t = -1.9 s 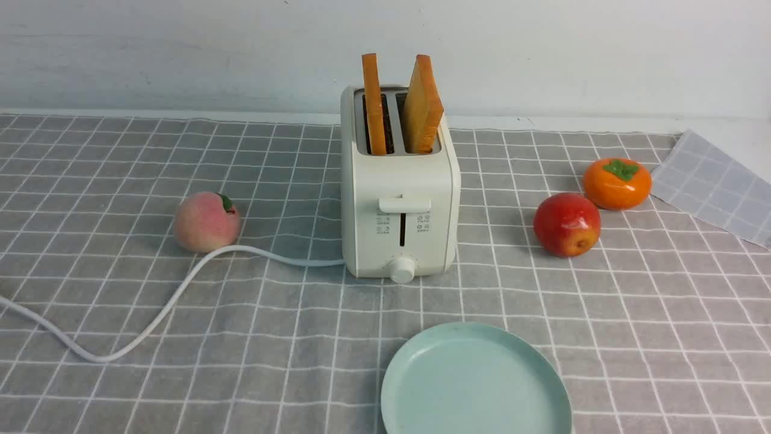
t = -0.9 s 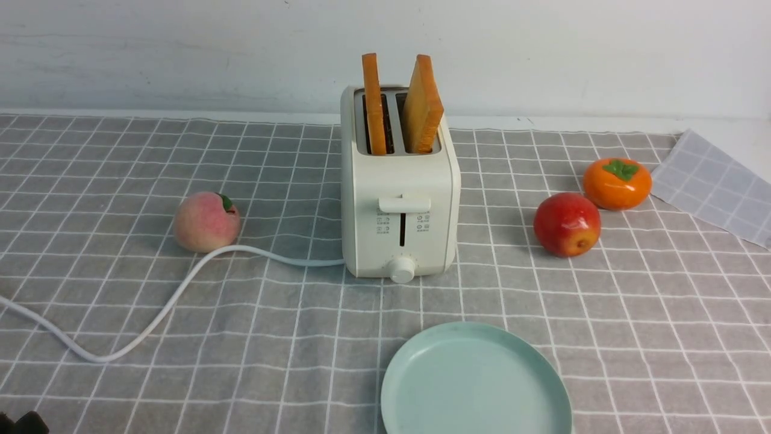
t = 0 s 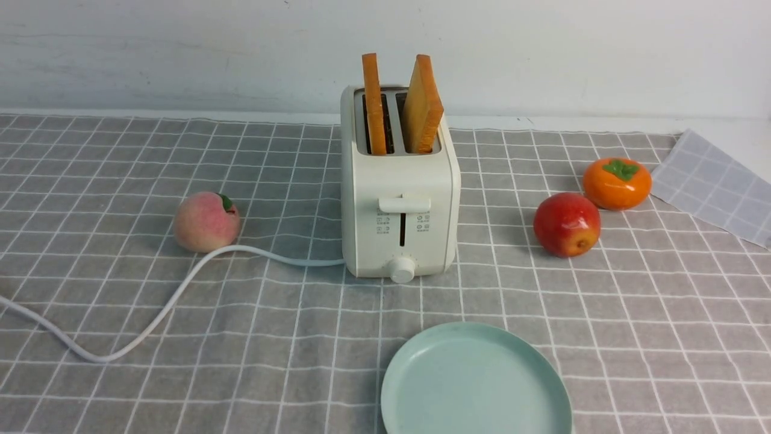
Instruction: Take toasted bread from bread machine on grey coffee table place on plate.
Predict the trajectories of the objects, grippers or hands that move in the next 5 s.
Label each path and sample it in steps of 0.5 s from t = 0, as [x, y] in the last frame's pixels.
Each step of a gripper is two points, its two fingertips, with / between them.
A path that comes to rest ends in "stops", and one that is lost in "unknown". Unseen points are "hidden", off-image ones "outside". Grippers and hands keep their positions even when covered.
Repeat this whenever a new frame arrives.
toasted bread slice: [422, 108] [422, 108] [422, 108] [422, 108] [429, 87] [464, 43] [496, 246] [470, 362] [482, 392] stops
robot's left gripper: outside [7, 214]/[40, 198] [113, 273]/[137, 253] [127, 315]/[153, 295] [124, 331]/[152, 313] [124, 331]/[151, 313] [111, 329]/[139, 312] [109, 329]/[137, 312] [111, 337]/[139, 320] [205, 209]/[245, 198] [354, 97]/[395, 88]
robot's right gripper: outside outside [544, 162]/[558, 175] [418, 63]/[457, 79] [421, 108]/[430, 112] outside [574, 179]/[580, 182] [475, 344]/[490, 349] [529, 284]/[583, 287] [619, 226]/[662, 221] [618, 253]/[658, 249]

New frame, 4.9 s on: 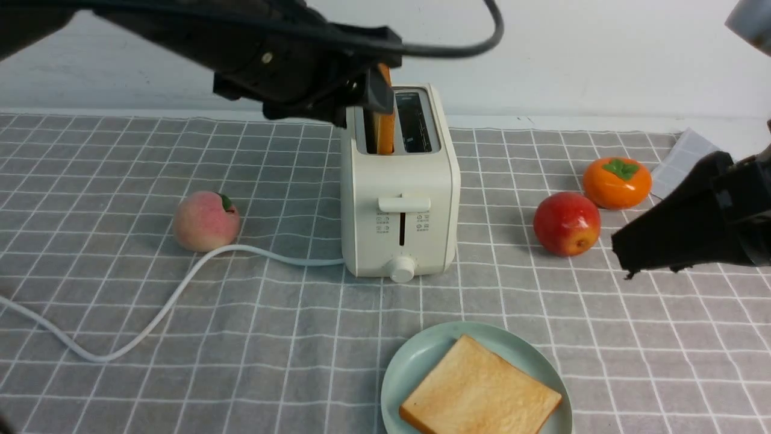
toasted bread slice: [383, 107] [382, 107] [375, 93] [404, 168] [458, 308] [465, 353] [455, 357] [445, 362] [437, 365] stops
robot's left gripper: [347, 114]/[390, 106] [375, 98]/[410, 95] [379, 104]/[397, 104] outside [441, 304]/[449, 302] [447, 347]/[458, 343] [413, 335]/[460, 317] [352, 263]/[393, 265] [176, 243]/[177, 243] [45, 268]/[45, 268] [37, 255]/[37, 255]
robot's right gripper: [618, 252]/[658, 248] [620, 261]/[659, 256] [622, 266]/[660, 259] [626, 268]/[663, 260] [623, 266]/[660, 260] [618, 264]/[655, 259] [614, 262]/[649, 257] [617, 264]/[645, 255] outside outside outside

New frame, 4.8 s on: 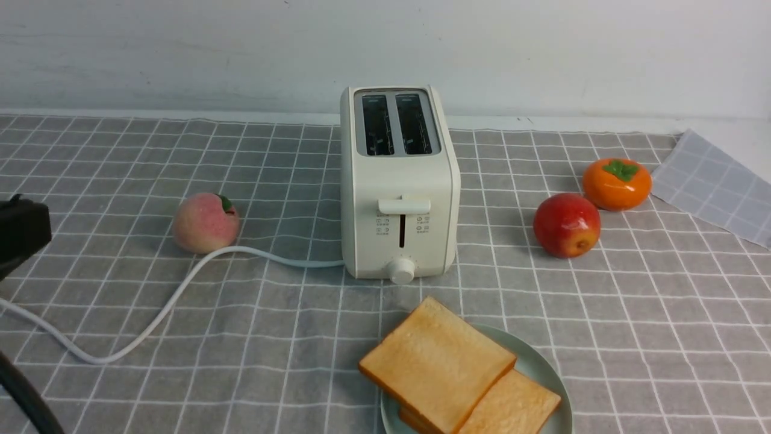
robot's left gripper: [44, 226]/[44, 226] [40, 262]/[40, 262] outside [3, 428]/[4, 429] outside [31, 432]/[33, 432] outside outside outside stops

